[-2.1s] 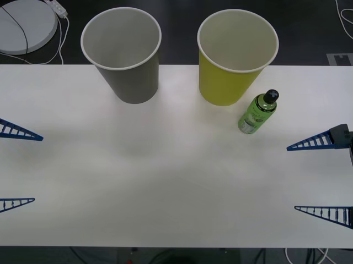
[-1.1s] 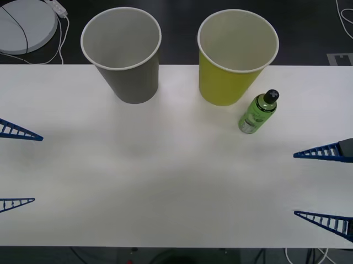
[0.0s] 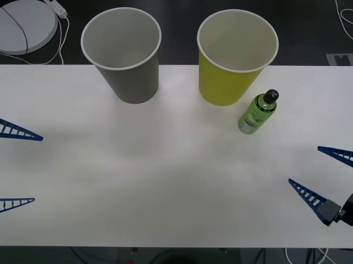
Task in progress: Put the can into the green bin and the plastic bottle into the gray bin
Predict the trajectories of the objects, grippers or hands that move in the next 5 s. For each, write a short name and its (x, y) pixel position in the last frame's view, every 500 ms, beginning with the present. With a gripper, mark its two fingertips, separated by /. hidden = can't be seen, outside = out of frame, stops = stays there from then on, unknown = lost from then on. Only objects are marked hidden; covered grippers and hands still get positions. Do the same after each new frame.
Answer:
robot's right gripper: (291, 182)/(318, 150) (293, 176)/(324, 153) (287, 166)/(318, 147) (276, 160)/(307, 143) (265, 151)/(295, 137) (261, 142)/(291, 129) (260, 134)/(291, 122) (250, 128)/(281, 116) (246, 120)/(277, 108) (244, 112)/(276, 102) (243, 110)/(274, 100)

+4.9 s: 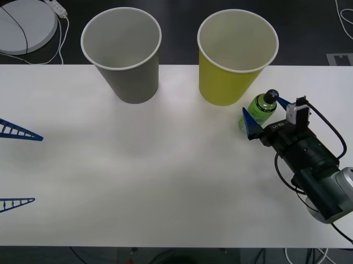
green plastic bottle with black cap: (258, 113) (258, 113) (260, 112) (260, 114) (262, 115) (265, 119) (266, 123) (266, 125) (265, 126) (266, 121) (264, 118)
robot's right gripper: (243, 110)/(275, 100) (241, 109)/(272, 98) (250, 106)/(263, 102) (252, 105)/(259, 103) (253, 107)/(260, 104) (256, 110)/(262, 106) (254, 116)/(261, 111) (255, 121)/(261, 115) (251, 120)/(258, 113) (250, 116)/(257, 109) (248, 112)/(254, 105)

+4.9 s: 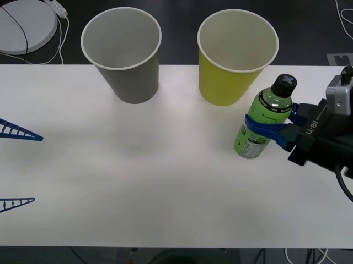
green plastic bottle with black cap: (264, 118) (261, 114) (260, 108) (259, 96) (255, 78) (250, 59) (237, 40) (212, 24) (185, 10) (166, 5) (149, 3)
robot's right gripper: (248, 112)/(255, 105) (243, 108)/(249, 101) (241, 104)/(247, 96) (239, 94)/(245, 85) (235, 78)/(240, 69) (231, 58)/(236, 48) (218, 42)/(223, 33) (192, 25)/(197, 17) (165, 9)/(171, 1) (146, 3)/outside (128, 2)/outside

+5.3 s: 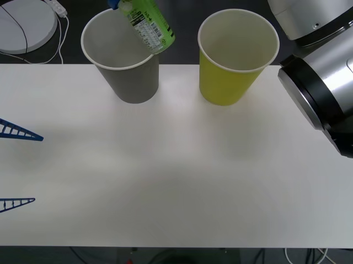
green plastic bottle with black cap: (137, 3) (128, 1) (123, 2) (118, 2) (122, 13) (142, 57) (132, 68) (121, 65) (121, 55) (137, 53) (137, 54)
robot's right gripper: (118, 2)/outside outside outside outside (91, 5)/outside (86, 8)/outside (87, 8)/outside (92, 10)/outside (99, 15)/outside (110, 23)/outside (128, 40)/outside

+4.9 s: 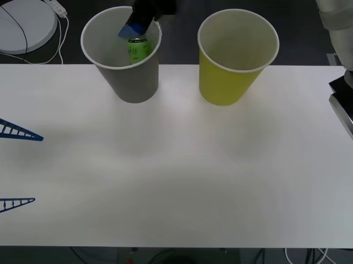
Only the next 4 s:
green plastic bottle with black cap: (140, 54) (128, 55) (124, 57) (127, 57) stops
robot's right gripper: (122, 34)/outside (150, 56)/(168, 12) (185, 83)/(201, 39) (216, 119)/(226, 74) (233, 144)/(239, 96) (243, 159)/(243, 109) (260, 169)/(256, 119) (280, 179)/(274, 130) (292, 192)/(281, 140)

